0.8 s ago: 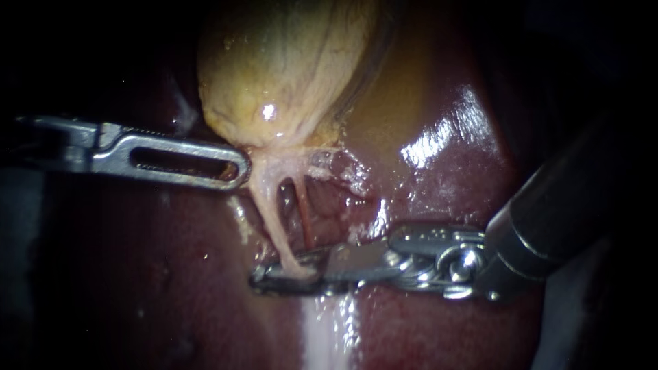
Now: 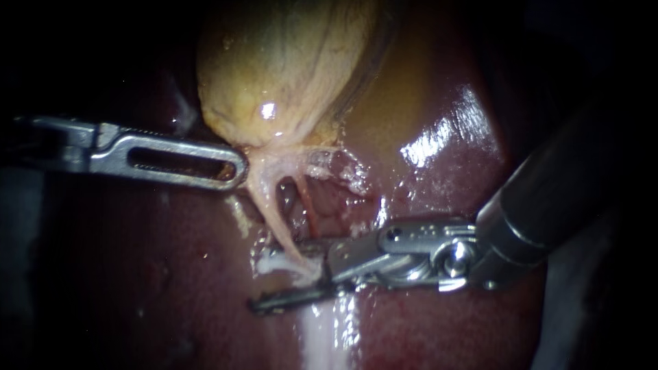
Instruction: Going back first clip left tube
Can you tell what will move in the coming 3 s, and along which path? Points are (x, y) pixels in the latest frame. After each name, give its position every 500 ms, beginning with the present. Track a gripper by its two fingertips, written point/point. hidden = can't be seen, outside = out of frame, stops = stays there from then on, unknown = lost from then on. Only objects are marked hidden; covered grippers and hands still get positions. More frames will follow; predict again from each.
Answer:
white surgical clip: (288, 265) (291, 268) (291, 269) (292, 270) (295, 272) (299, 274) (300, 274)
left gripper: (247, 169)/(245, 175) (247, 169)/(245, 175) (247, 169)/(245, 175) (248, 169)/(245, 176) (259, 172)/(257, 178) (276, 175)/(274, 181) (293, 177)/(291, 183)
right gripper: (262, 250)/(249, 306) (293, 241)/(275, 298) (330, 230)/(326, 292) (373, 197)/(373, 263) (383, 189)/(384, 255) stops

